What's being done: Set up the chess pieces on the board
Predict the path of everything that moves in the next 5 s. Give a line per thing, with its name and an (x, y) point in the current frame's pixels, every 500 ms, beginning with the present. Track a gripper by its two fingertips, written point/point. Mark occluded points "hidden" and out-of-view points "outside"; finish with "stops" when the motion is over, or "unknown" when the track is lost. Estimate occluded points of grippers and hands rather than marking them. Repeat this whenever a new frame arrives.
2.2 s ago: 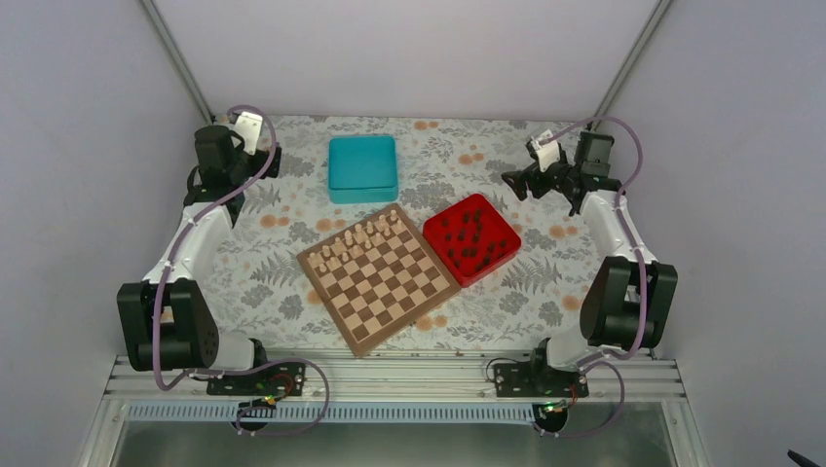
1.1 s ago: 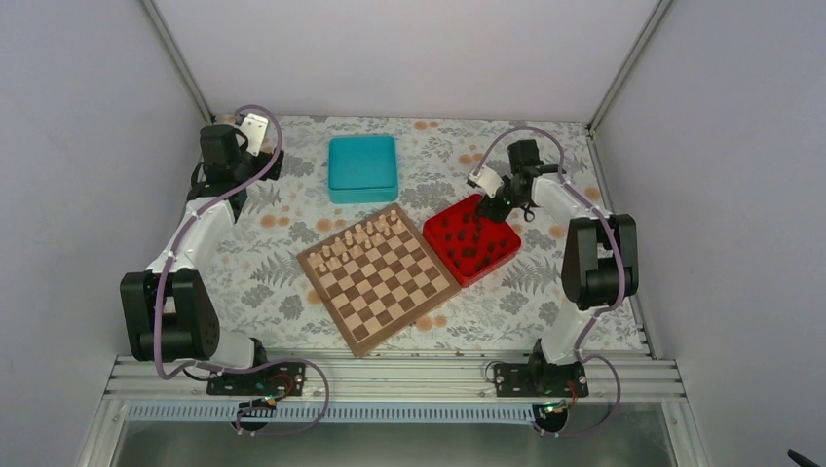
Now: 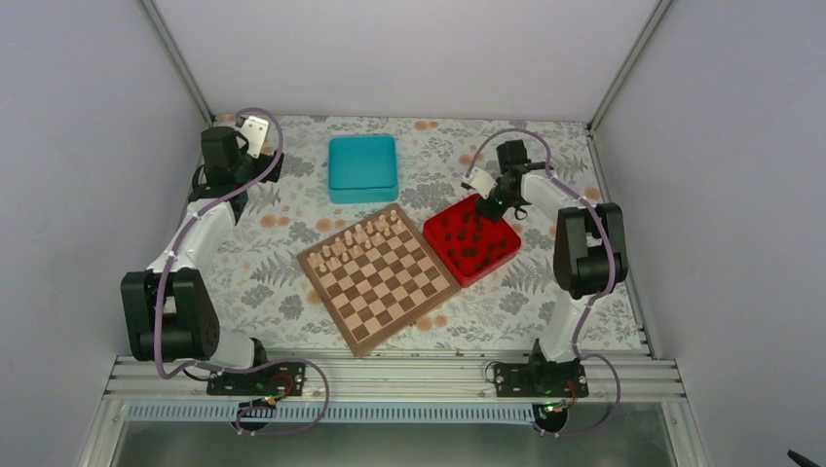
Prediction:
dark chess piece: (478, 215) hidden hidden hidden hidden hidden (394, 307) stops
robot's right gripper: (477, 212)/(480, 209) (458, 204)/(460, 199) (405, 278)/(405, 273) (390, 303)/(390, 297) (393, 304)/(393, 299) (392, 306)/(392, 300) (394, 312)/(393, 295) (435, 239)/(442, 218) (463, 232)/(471, 217) (460, 237)/(467, 224) (461, 232)/(463, 228)

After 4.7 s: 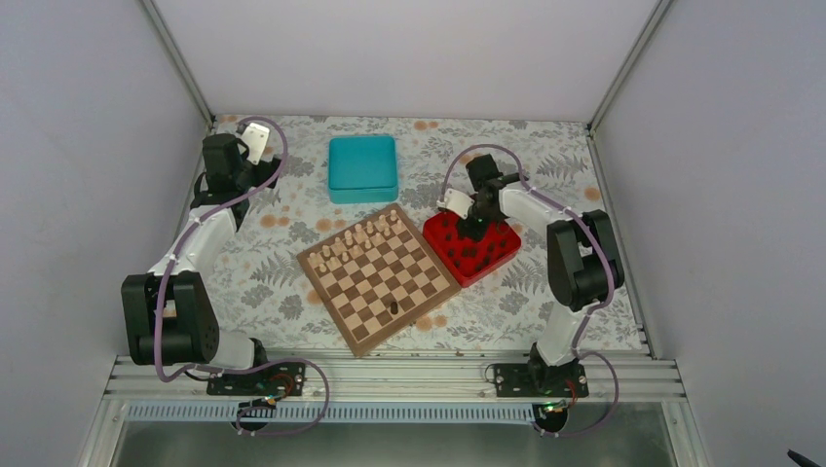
dark chess piece: (461, 236) (462, 223) hidden (404, 302) stops
robot's right gripper: (460, 233)/(464, 226) (459, 219)/(461, 215) (415, 268)/(415, 264) (404, 301)/(404, 296) (403, 301)/(403, 296) (405, 301)/(405, 296) (411, 296)/(413, 273) (472, 231)/(480, 217) (474, 243)/(479, 233) (473, 248)/(478, 239) (474, 258)/(478, 250)

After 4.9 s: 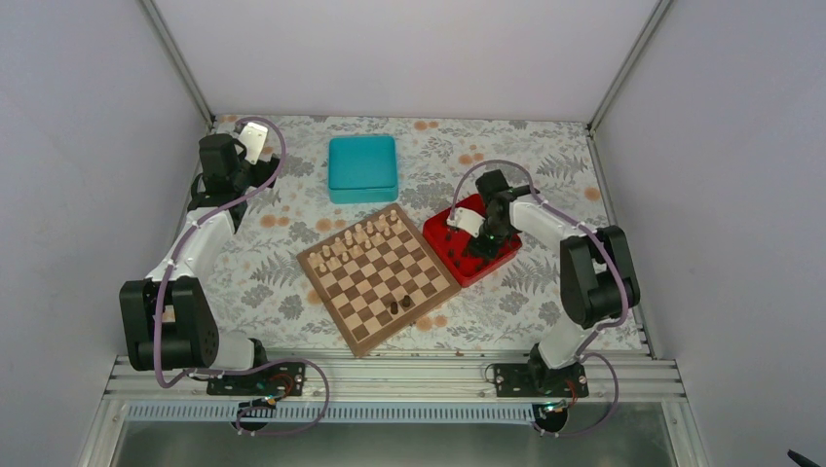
robot's right gripper: (473, 256)/(478, 247) (474, 258)/(477, 254) (474, 251)/(477, 247) (463, 235)/(464, 231) (434, 264)/(435, 259) (421, 290)/(421, 285) (422, 297)/(422, 293) (422, 298)/(423, 293) (421, 296)/(422, 291) (399, 271)/(399, 266) (379, 309)/(378, 304)

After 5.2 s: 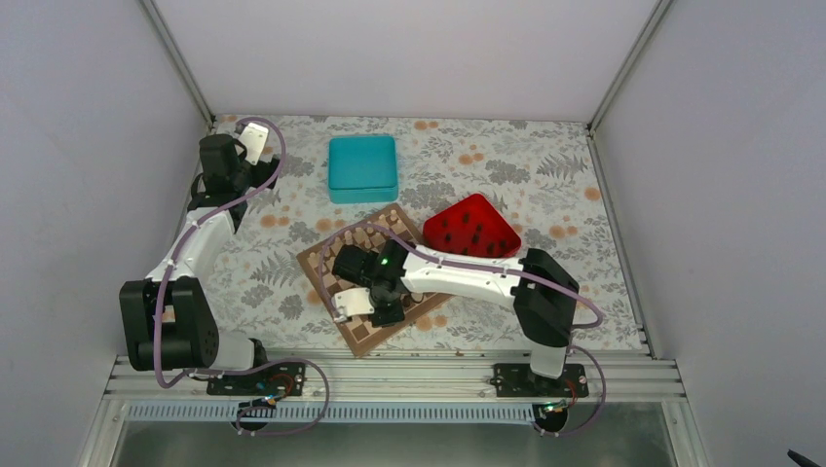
robot's right gripper: (379, 319)/(378, 314) (375, 325)/(374, 320) (379, 322)/(378, 317) (386, 316)/(385, 311) (388, 320)/(386, 308) (389, 287)/(388, 265) (418, 282)/(419, 263) (421, 284)/(423, 265) (463, 243)/(472, 226) (476, 242)/(486, 227) (474, 243)/(481, 232)

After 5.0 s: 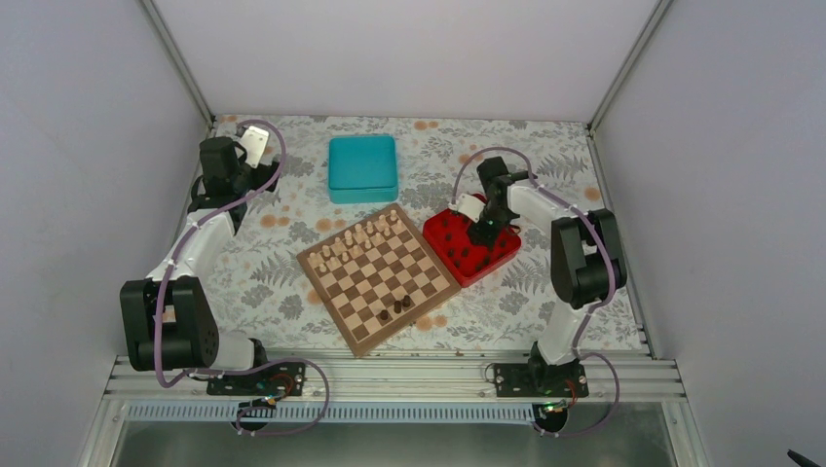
robot's right gripper: (474, 243)/(481, 232) (476, 237)/(477, 234) (431, 218)/(432, 215) (373, 296)/(373, 292) (370, 324)/(370, 321) (369, 325)/(368, 322) (371, 327)/(370, 322) (373, 329)/(370, 312) (429, 212)/(437, 195) (463, 248)/(470, 235) (463, 251)/(470, 238)

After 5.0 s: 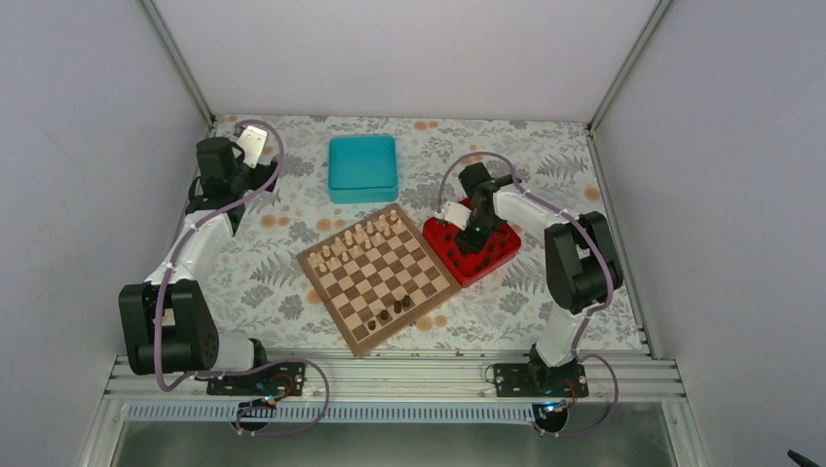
dark chess piece: (466, 252) (466, 252) hidden hidden hidden hidden hidden hidden hidden (359, 332) (359, 332)
robot's right gripper: (463, 251)/(470, 239) (463, 252)/(469, 242) (465, 254)/(468, 249) (453, 228)/(455, 224) (374, 284)/(374, 279) (362, 327)/(361, 322) (360, 333)/(359, 328) (360, 337)/(357, 324) (382, 260)/(384, 240) (479, 214)/(489, 201) (487, 249)/(496, 237)

